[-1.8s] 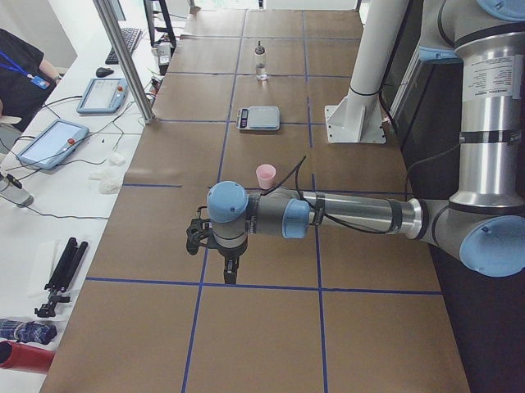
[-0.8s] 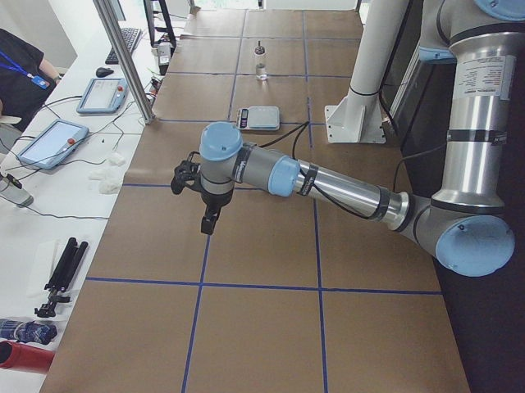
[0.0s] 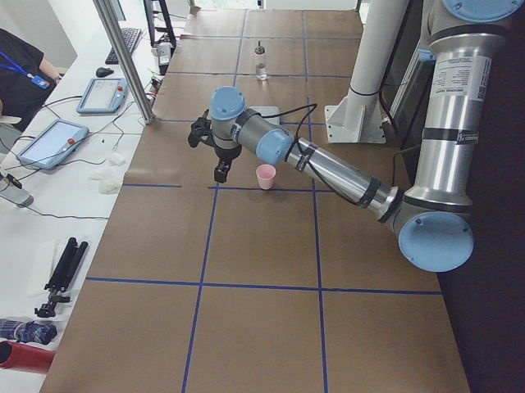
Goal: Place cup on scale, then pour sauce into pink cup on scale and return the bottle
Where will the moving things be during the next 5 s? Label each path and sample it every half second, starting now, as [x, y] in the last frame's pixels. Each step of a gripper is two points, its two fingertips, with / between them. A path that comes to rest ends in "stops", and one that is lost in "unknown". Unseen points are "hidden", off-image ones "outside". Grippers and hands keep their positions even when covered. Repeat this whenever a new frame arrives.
pink cup: [266, 176] [266, 176] [266, 176] [266, 176] [266, 176] [267, 175] [268, 175] [266, 150] [264, 116] [261, 108] [259, 105]
robot's left gripper: [227, 177]/[237, 154] [244, 168]/[246, 147] [265, 174]/[261, 156] [271, 186]/[267, 168] [273, 189]/[269, 171] [272, 190]/[269, 176] [271, 184]/[270, 181] [273, 155]/[273, 154] [268, 120]/[267, 119] [260, 107]/[260, 107] [257, 103]/[257, 102]
robot's right gripper: [261, 5]/outside [258, 1]/outside outside outside outside outside outside [251, 2]/outside [255, 11]/[258, 7] [266, 19]/[268, 13] [270, 26]/[270, 19]

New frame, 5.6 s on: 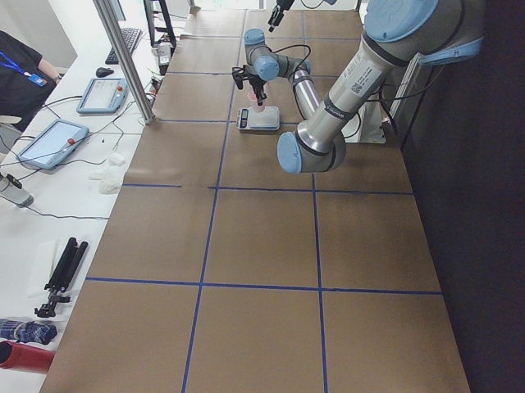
robot's left gripper: [261, 105]/[260, 105] [265, 107]/[265, 107] [266, 110]/[265, 110] [265, 112]/[264, 110] [262, 106]/[258, 93] [250, 100]/[247, 86] [251, 107]/[249, 92] [253, 118]/[253, 102] [249, 130]/[252, 114] [247, 133]/[251, 118] [245, 134]/[249, 119]
robot's right gripper: [271, 31]/[270, 24] [271, 32]/[270, 25] [271, 33]/[270, 26] [271, 35]/[269, 28] [270, 37]/[269, 29] [274, 46]/[272, 38] [273, 54]/[271, 46] [272, 61]/[271, 52] [271, 66]/[269, 57] [268, 66]/[267, 56] [265, 65]/[264, 56]

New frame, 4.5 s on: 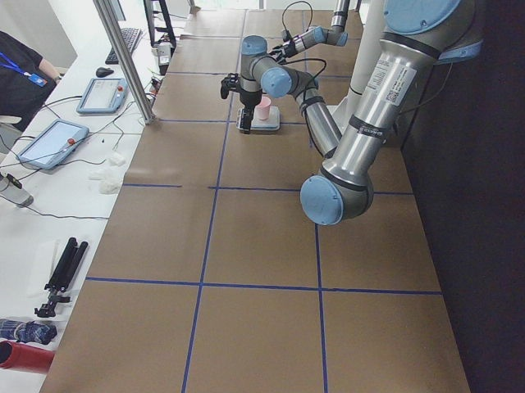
clear glass sauce bottle: hidden hidden hidden hidden hidden [249, 48] [247, 48] [249, 47] [253, 53] [258, 62] [260, 67]
robot's left gripper: [247, 133]/[251, 118] [245, 134]/[249, 119] [245, 135]/[248, 119] [245, 134]/[248, 119] [243, 135]/[246, 119] [238, 154]/[246, 138] [219, 187]/[237, 174] [207, 226]/[226, 208] [210, 239]/[227, 217] [213, 253]/[229, 230] [213, 257]/[229, 233]
robot's right gripper: [269, 66]/[267, 56] [265, 65]/[264, 56] [261, 67]/[261, 58] [256, 67]/[256, 59] [249, 58]/[248, 51] [246, 54]/[244, 46] [243, 55]/[240, 45] [245, 55]/[242, 43] [255, 63]/[253, 50] [258, 75]/[256, 62] [257, 74]/[255, 61]

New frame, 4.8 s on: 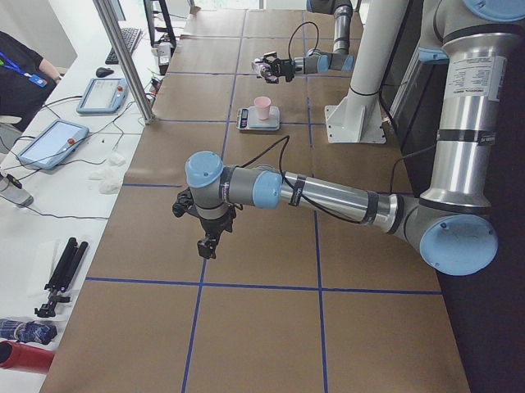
robot's left gripper: [213, 256]/[229, 232] [213, 257]/[229, 234] [213, 258]/[228, 234] [212, 259]/[228, 235] [212, 259]/[227, 235] [211, 258]/[227, 234] [211, 257]/[226, 234] [210, 255]/[226, 232] [209, 254]/[225, 230] [209, 253]/[225, 229] [206, 248]/[223, 224]

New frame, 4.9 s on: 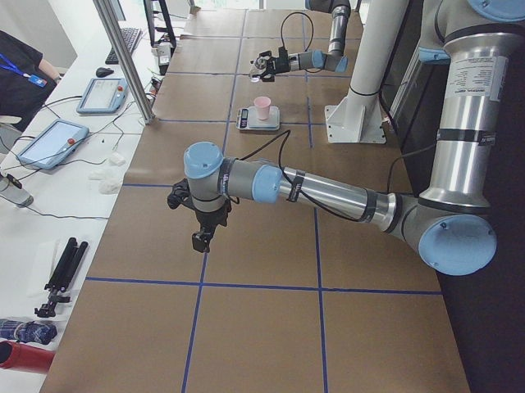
clear glass sauce bottle: [257, 70] [253, 64] [250, 58] [248, 55] [249, 56] [250, 58] stops
robot's left gripper: [207, 250]/[223, 226] [205, 241]/[222, 218] [205, 236]/[223, 214] stops
robot's right gripper: [253, 75]/[251, 63] [249, 66]/[247, 56] [243, 59]/[243, 51] [244, 59]/[244, 51] [245, 60]/[246, 54] stops

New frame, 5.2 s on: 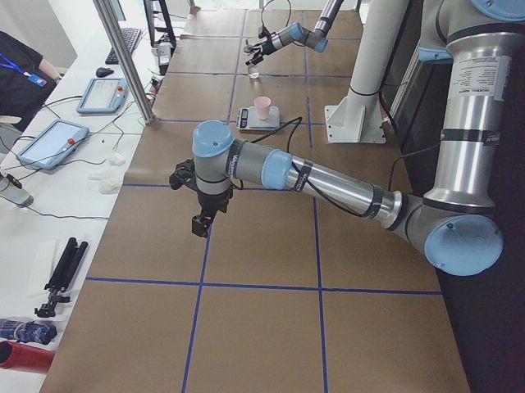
robot's left gripper: [205, 235]/[222, 213] [204, 234]/[222, 212] [205, 234]/[223, 212] [205, 235]/[223, 212] [207, 236]/[225, 213] [207, 233]/[225, 211] [212, 245]/[229, 221] [231, 293]/[245, 266] [234, 299]/[248, 270] [232, 295]/[245, 266] [232, 300]/[244, 270]
robot's right gripper: [248, 63]/[249, 54] [256, 62]/[256, 53] [267, 57]/[266, 47] [272, 41]/[271, 29] [271, 23]/[270, 10] [256, 10]/outside [258, 4]/outside [263, 9]/[260, 2] [264, 12]/[262, 5] [264, 9]/[263, 3] [264, 7]/[264, 1]

